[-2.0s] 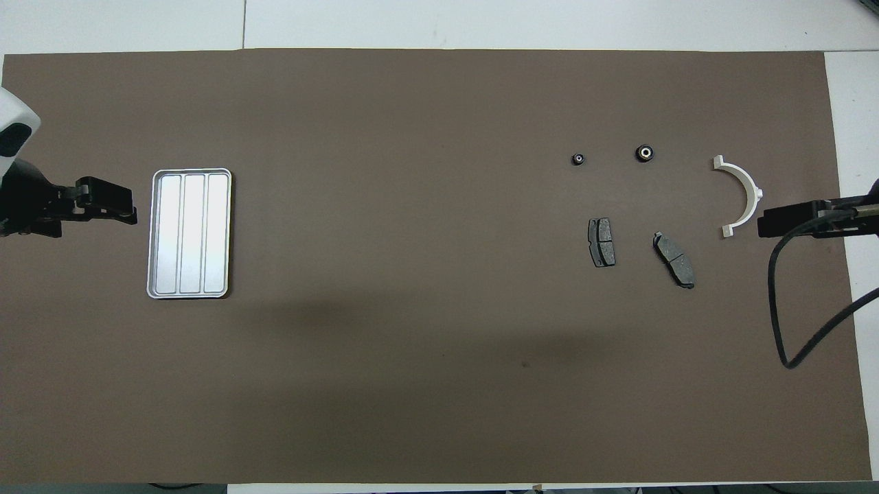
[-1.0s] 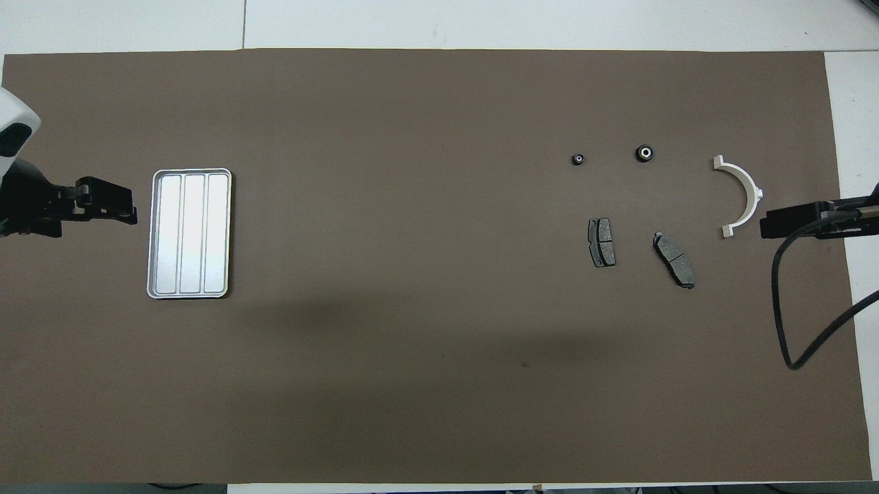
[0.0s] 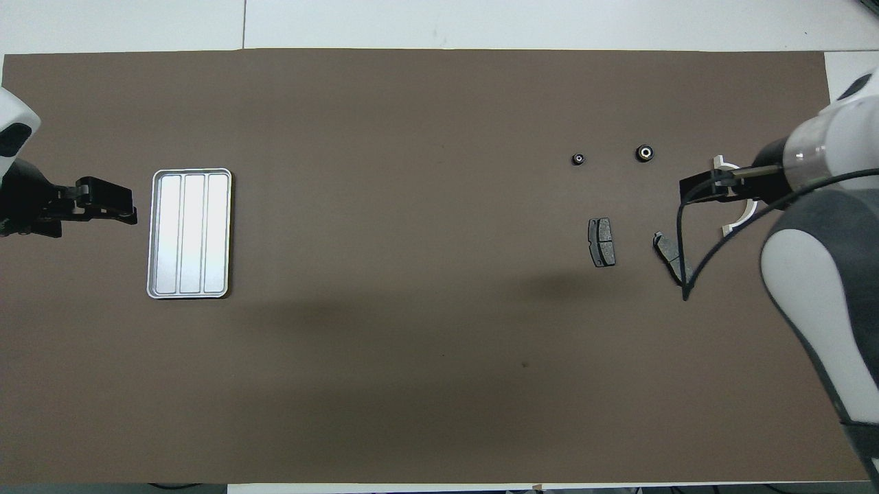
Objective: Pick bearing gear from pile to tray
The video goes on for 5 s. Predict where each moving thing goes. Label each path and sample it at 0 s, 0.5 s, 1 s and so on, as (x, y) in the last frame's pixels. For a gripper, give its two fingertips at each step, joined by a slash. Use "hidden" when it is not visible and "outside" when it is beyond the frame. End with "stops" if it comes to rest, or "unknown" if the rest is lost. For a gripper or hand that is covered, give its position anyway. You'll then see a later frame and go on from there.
robot's right gripper: (752, 193)/(686, 197) (653, 184)/(600, 179) (619, 178)/(571, 175) (614, 174)/(567, 172) (610, 167)/(566, 164) (604, 167)/(570, 163) (595, 166)/(571, 163) (583, 165)/(572, 163) (591, 168)/(580, 167) (562, 182)/(548, 179) (414, 232)/(401, 224)

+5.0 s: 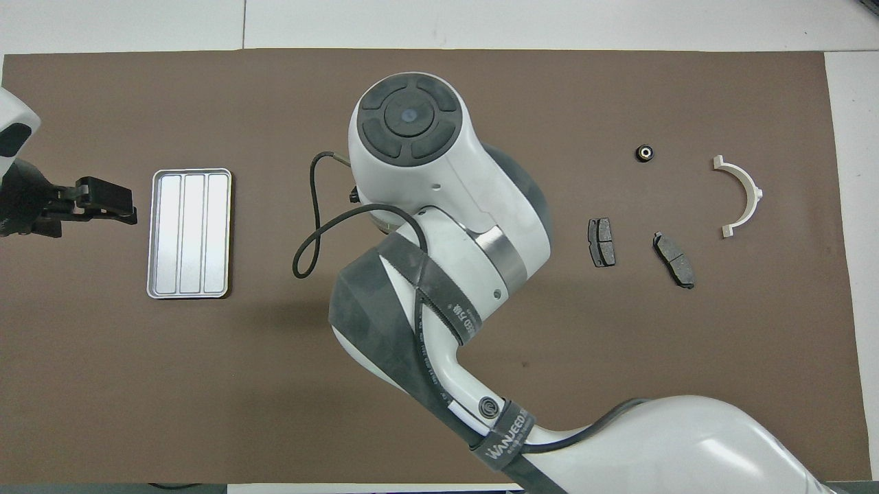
robot's left gripper: (127, 215)/(56, 227) (127, 215)/(56, 227) (127, 215)/(56, 227) (127, 215)/(56, 227) (127, 215)/(56, 227) (128, 215)/(56, 227) (172, 213)/(101, 220) (324, 201)/(268, 216) (390, 214)/(349, 233) (392, 214)/(358, 232) (391, 225)/(364, 238)
robot's right gripper: (406, 234)/(394, 225) (379, 243)/(369, 235) (379, 239)/(369, 232) (382, 244)/(370, 234) (411, 254)/(372, 226) (511, 175)/(456, 159) (674, 121)/(617, 127) (687, 138)/(636, 142) (668, 141)/(622, 145) (665, 151)/(619, 155) (673, 156)/(628, 159)

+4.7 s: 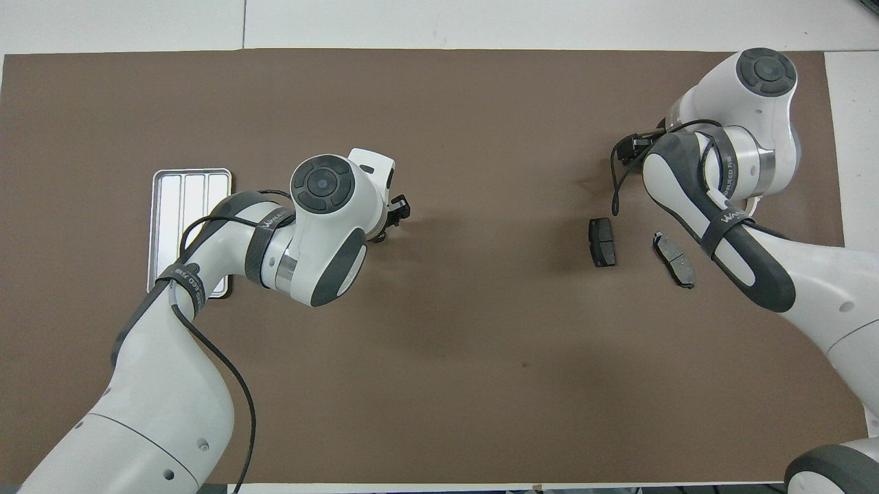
small black bearing gear: (379, 236) hidden hidden hidden hidden (248, 220) (193, 234) (186, 263) (185, 266) (192, 268) (193, 268)
robot's left gripper: (391, 219)/(361, 234) (391, 225)/(365, 238) (390, 224)/(368, 235) (387, 225)/(370, 234) (359, 229)/(348, 234) (229, 205)/(215, 209) (191, 230)/(178, 231) (186, 259)/(173, 260) (183, 262)/(171, 263) (189, 263)/(177, 264) (199, 261)/(184, 263)
robot's right gripper: (670, 155)/(624, 159) (672, 157)/(627, 160) (660, 155)/(631, 157) (655, 154)/(637, 155) (656, 152)/(638, 153) (607, 154)/(586, 153) (487, 204)/(466, 195) (403, 243)/(385, 231) (366, 252)/(350, 241) stops

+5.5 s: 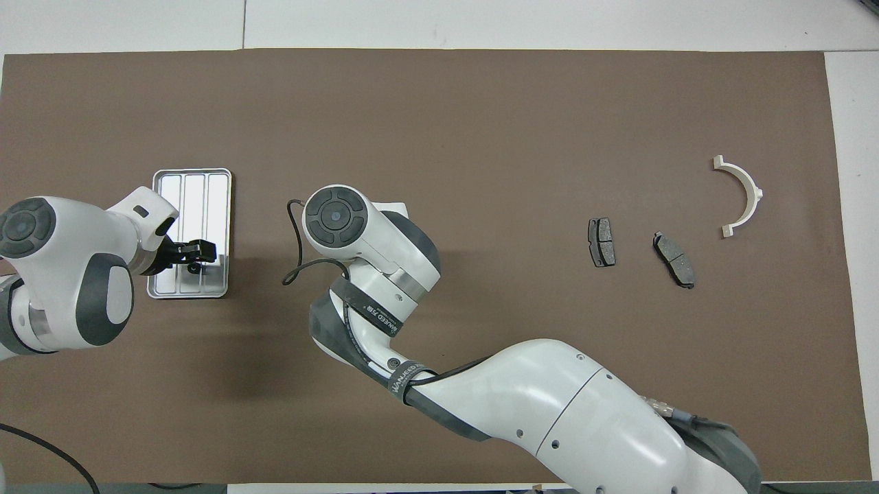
robot's left gripper: (207, 252)/(168, 259) (218, 227)/(178, 236) (230, 218)/(191, 228) (276, 198)/(234, 213) (350, 195)/(314, 213) (373, 216)/(337, 234) (369, 223)/(335, 240) (367, 228)/(336, 243) (370, 231)/(342, 245) (370, 231)/(343, 245) (361, 234)/(346, 242)
robot's right gripper: (366, 250)/(346, 235) (381, 247)/(343, 218) (422, 196)/(379, 164) (498, 168)/(445, 142) (527, 161)/(471, 135) (611, 138)/(547, 132) (653, 134)/(588, 133) (699, 125)/(634, 123) (741, 130)/(671, 133) (795, 175)/(717, 181) (811, 204)/(727, 211)

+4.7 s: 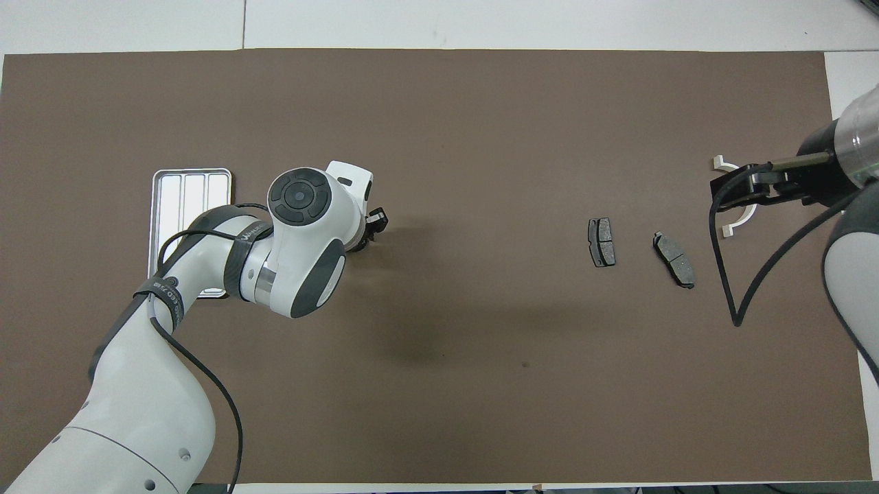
robot's left gripper: (367, 232)/(345, 244) (339, 224)/(323, 232) (223, 201)/(206, 206) (196, 199)/(179, 201) (200, 203)/(183, 205) (203, 203)/(180, 205) (191, 186)/(140, 192) (126, 198)/(65, 208) (107, 196)/(41, 207) (100, 198)/(31, 208) (87, 200)/(15, 210)
robot's right gripper: (802, 195)/(720, 202) (818, 211)/(733, 218) (828, 217)/(745, 220) (815, 201)/(733, 205) (812, 194)/(733, 190) (822, 193)/(743, 190) (829, 192)/(748, 191) (838, 194)/(756, 192) (828, 204)/(749, 201) (826, 214)/(746, 212) (837, 215)/(757, 211)

